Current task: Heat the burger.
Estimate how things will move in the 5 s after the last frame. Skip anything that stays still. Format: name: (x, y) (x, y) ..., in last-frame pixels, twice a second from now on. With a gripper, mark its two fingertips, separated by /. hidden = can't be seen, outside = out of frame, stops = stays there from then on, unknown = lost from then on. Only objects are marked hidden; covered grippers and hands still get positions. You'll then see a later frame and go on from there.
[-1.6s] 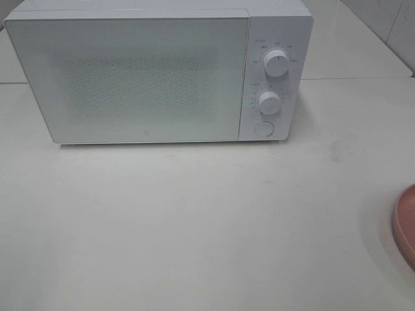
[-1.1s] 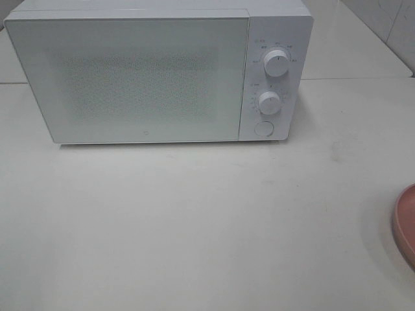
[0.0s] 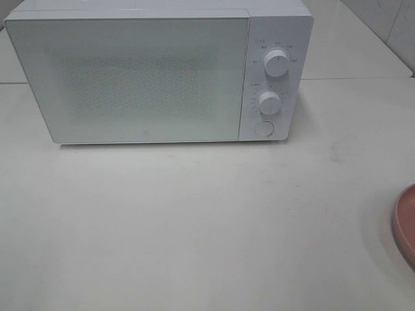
black robot gripper: outside outside outside outside (365, 93)/(371, 88) (309, 113)/(314, 110) (292, 122)/(297, 118) (275, 130)/(280, 127) (282, 125)/(286, 127) (294, 133)/(295, 139) (291, 151)/(291, 157)

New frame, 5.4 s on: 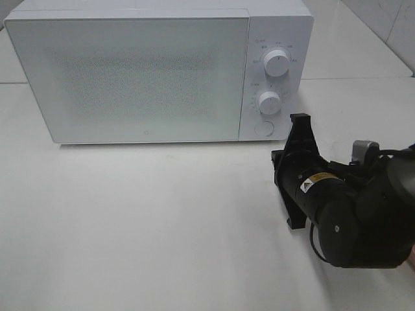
white microwave door: (136, 79) (136, 79) (136, 79) (136, 79) (134, 84) (123, 108) (96, 132) (87, 139) stops
black robot gripper: (278, 154)/(279, 160) (278, 142)/(279, 147) (269, 129)/(270, 134) (263, 128)/(264, 133) (263, 127)/(263, 131) (262, 126)/(263, 130) (262, 126)/(263, 130) (265, 129)/(267, 134) (268, 133)/(270, 139) (263, 161)/(267, 162) (270, 211)/(274, 208)

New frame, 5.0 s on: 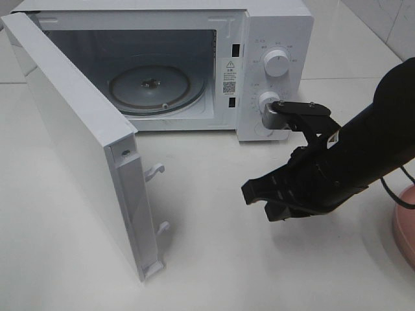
pink plate: (410, 225) (410, 225) (410, 225) (410, 225) (410, 225) (410, 225) (410, 226) (413, 230) (414, 230) (414, 222) (413, 211)
black robot gripper: (270, 211)/(274, 208) (318, 212)/(324, 208) (358, 217)/(386, 207) (383, 215)/(413, 201) (378, 228)/(412, 210) (371, 239)/(407, 219) (375, 240)/(406, 222) (395, 243)/(411, 231) (409, 242)/(414, 233) (413, 237)/(414, 228) (414, 231)/(414, 221)

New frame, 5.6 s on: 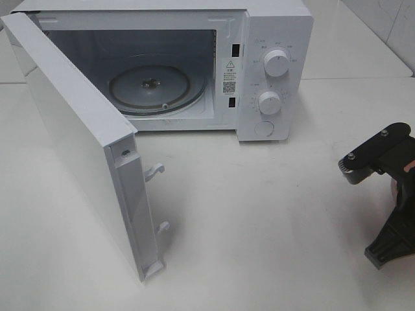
pink plate: (412, 198) (389, 189) (367, 180) (341, 174) (302, 177) (276, 176) (266, 176) (260, 175) (253, 165) (242, 154) (214, 137)
burger: hidden hidden hidden (334, 148) (282, 146) (254, 144) (243, 147) (236, 148) (231, 138) (221, 127) (193, 113)
black robot gripper: (414, 224)/(414, 214) (403, 219)/(404, 209) (392, 214)/(393, 204) (377, 211)/(378, 200) (346, 214)/(349, 203) (325, 211)/(328, 200) (318, 206)/(322, 195) (315, 203)/(319, 192) (308, 191)/(312, 181) (296, 178)/(301, 168) (261, 159)/(266, 149)

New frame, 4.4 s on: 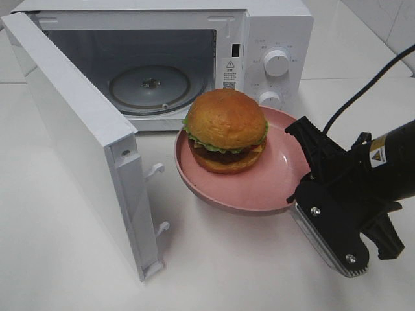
pink plate: (247, 158) (222, 137) (190, 131) (173, 116) (163, 107) (161, 101) (159, 96) (157, 90) (157, 85) stops
burger: (226, 131) (202, 112) (170, 109) (155, 96) (146, 88) (145, 80) (144, 73) (144, 66) (144, 62) (148, 62) (148, 62)
black robot gripper: (302, 183)/(307, 172) (271, 159)/(276, 150) (232, 150)/(237, 141) (209, 133)/(213, 125) (192, 121)/(195, 114) (185, 115)/(188, 108) (177, 109)/(181, 102) (171, 103)/(174, 96) (168, 99)/(170, 92) (167, 99)/(169, 89) (169, 115)/(170, 81)

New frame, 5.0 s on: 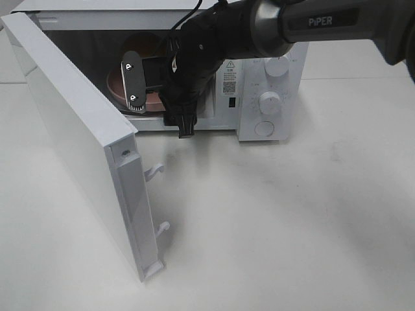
black robot gripper: (169, 115)/(170, 81) (180, 128)/(182, 84) (202, 134)/(206, 87) (224, 140)/(230, 89) (246, 145)/(254, 92) (276, 165)/(297, 112) (332, 182)/(364, 133) (381, 194)/(414, 146) outside outside outside

